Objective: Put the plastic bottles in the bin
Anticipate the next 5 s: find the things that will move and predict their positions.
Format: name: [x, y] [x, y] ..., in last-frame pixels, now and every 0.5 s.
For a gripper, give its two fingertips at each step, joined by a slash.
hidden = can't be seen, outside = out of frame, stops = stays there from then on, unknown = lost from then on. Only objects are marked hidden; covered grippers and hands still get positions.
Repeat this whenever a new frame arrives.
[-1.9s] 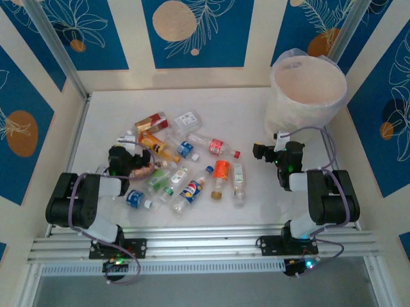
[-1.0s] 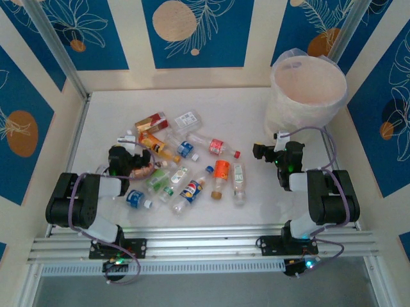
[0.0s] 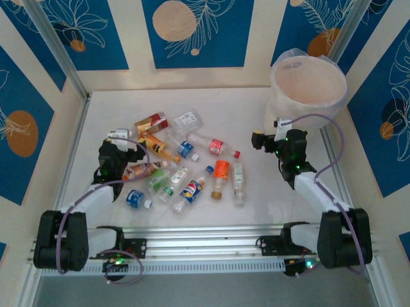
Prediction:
robot's left gripper: [117, 138]/[140, 140] [110, 131]/[134, 130] [119, 125]/[143, 124] [140, 123]/[162, 125] [146, 123]/[168, 126] [146, 122]/[168, 125] [149, 120]/[171, 123] [156, 107]/[178, 109] [156, 108]/[178, 111] [156, 113]/[178, 115] [156, 114]/[178, 118]
robot's right gripper: [257, 132]/[279, 130] [282, 115]/[306, 127] [309, 109]/[330, 128] [322, 99]/[342, 119] [324, 99]/[341, 118] [319, 107]/[336, 124] [313, 106]/[330, 123] [301, 107]/[325, 123] [267, 79]/[297, 83] [267, 82]/[295, 79] [263, 78]/[285, 73]

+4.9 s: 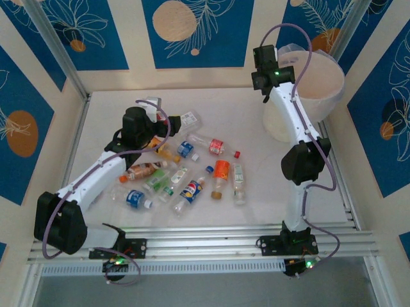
white bin with plastic liner: [302, 95] [302, 95] [295, 97] [286, 101] [270, 101] [257, 101] [254, 101] [250, 102] stops
robot's left gripper: [156, 114]/[178, 117] [156, 115]/[177, 118] [155, 117]/[177, 119] [153, 117]/[175, 120] [150, 118]/[173, 120] [149, 118]/[172, 120] [149, 118]/[172, 121] [149, 118]/[172, 121] [149, 118]/[172, 121] [146, 119]/[170, 121] [140, 118]/[164, 120]
robot's right gripper: [263, 80]/[287, 75] [263, 82]/[276, 78] [268, 81]/[268, 80] [253, 84]/[253, 84] [228, 87]/[229, 87] [221, 88]/[221, 88] [214, 88]/[214, 88] [214, 92]/[214, 91] [215, 93]/[216, 93] [206, 95]/[228, 88] [208, 85]/[235, 75]

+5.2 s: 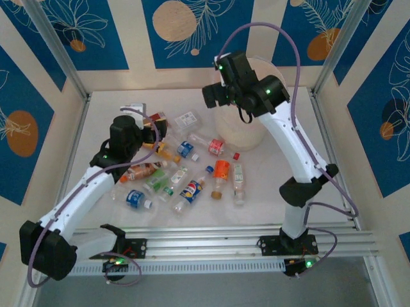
clear bottle with white label: [239, 182] [239, 182] [239, 182] [238, 182] [245, 183] [250, 165] [253, 117] [247, 70] [245, 75] [243, 87] [241, 96]
robot's left gripper: [137, 119]/[161, 121] [130, 126]/[155, 125] [129, 129]/[154, 128] [129, 129]/[154, 128] [129, 130]/[154, 129] [128, 130]/[153, 129] [126, 129]/[151, 127] [127, 130]/[152, 127] [127, 131]/[152, 129] [127, 133]/[152, 131] [124, 134]/[149, 133]
robot's right gripper: [211, 93]/[238, 84] [241, 165]/[266, 163] [235, 175]/[256, 176] [234, 175]/[249, 177] [238, 181]/[250, 182] [242, 167]/[255, 168] [247, 109]/[262, 108] [241, 64]/[256, 63] [236, 76]/[249, 74] [236, 91]/[248, 88] [236, 100]/[247, 97]

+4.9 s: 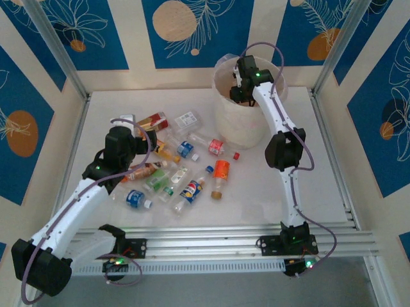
clear unlabelled bottle: hidden hidden [95, 187] [95, 187] [95, 187] [95, 186] [93, 183] [104, 167] [125, 145] [146, 122] [166, 109]
robot's left gripper: [125, 133]/[150, 132] [117, 139]/[143, 136] [95, 145]/[122, 140] [85, 168]/[110, 162] [86, 179]/[107, 172] [86, 184]/[107, 177] [81, 185]/[99, 179] [82, 182]/[93, 177] [84, 155]/[94, 148] [137, 121]/[144, 116] [174, 97]/[179, 93]
robot's right gripper: [236, 99]/[247, 96] [234, 101]/[248, 97] [232, 95]/[251, 89] [240, 80]/[266, 75] [243, 77]/[270, 72] [239, 77]/[267, 72] [240, 76]/[268, 71] [233, 85]/[261, 79] [228, 93]/[255, 88] [208, 113]/[230, 106] [179, 126]/[198, 117]

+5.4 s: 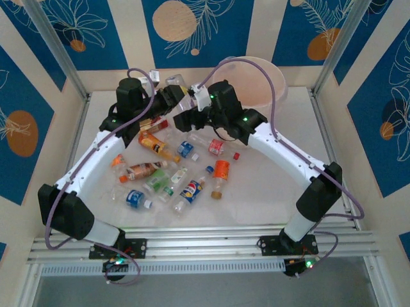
clear unlabelled bottle: [183, 100] [183, 95] [233, 54] [234, 68] [242, 81] [242, 92] hidden hidden hidden hidden hidden
robot's left gripper: [182, 97]/[187, 92] [178, 100]/[189, 88] [139, 97]/[157, 88] [125, 117]/[148, 108] [121, 126]/[145, 117] [120, 128]/[144, 118] [120, 128]/[144, 119] [120, 129]/[144, 119] [121, 131]/[145, 122] [124, 135]/[147, 125] [127, 134]/[150, 125]
robot's right gripper: [175, 119]/[191, 110] [180, 112]/[191, 106] [224, 71]/[237, 68] [230, 78]/[242, 75] [237, 91]/[248, 88] [236, 104]/[247, 101] [232, 111]/[247, 106] [231, 102]/[250, 96] [242, 74]/[269, 71] [237, 124]/[265, 123] [225, 176]/[250, 177]

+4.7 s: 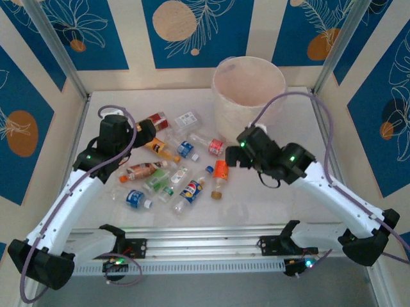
orange-label bottle with gold cap: [220, 178] [220, 178] [221, 179] [226, 177] [226, 164] [226, 150] [239, 90] [245, 67] [246, 78] [243, 92] [242, 97]
robot's right gripper: [233, 153]/[260, 152] [218, 176]/[242, 178] [217, 175]/[235, 178] [221, 177]/[237, 179] [225, 181]/[238, 183] [218, 147]/[233, 146] [229, 83]/[245, 81] [237, 58]/[251, 57] [239, 77]/[253, 77] [236, 95]/[248, 94] [236, 101]/[251, 101]

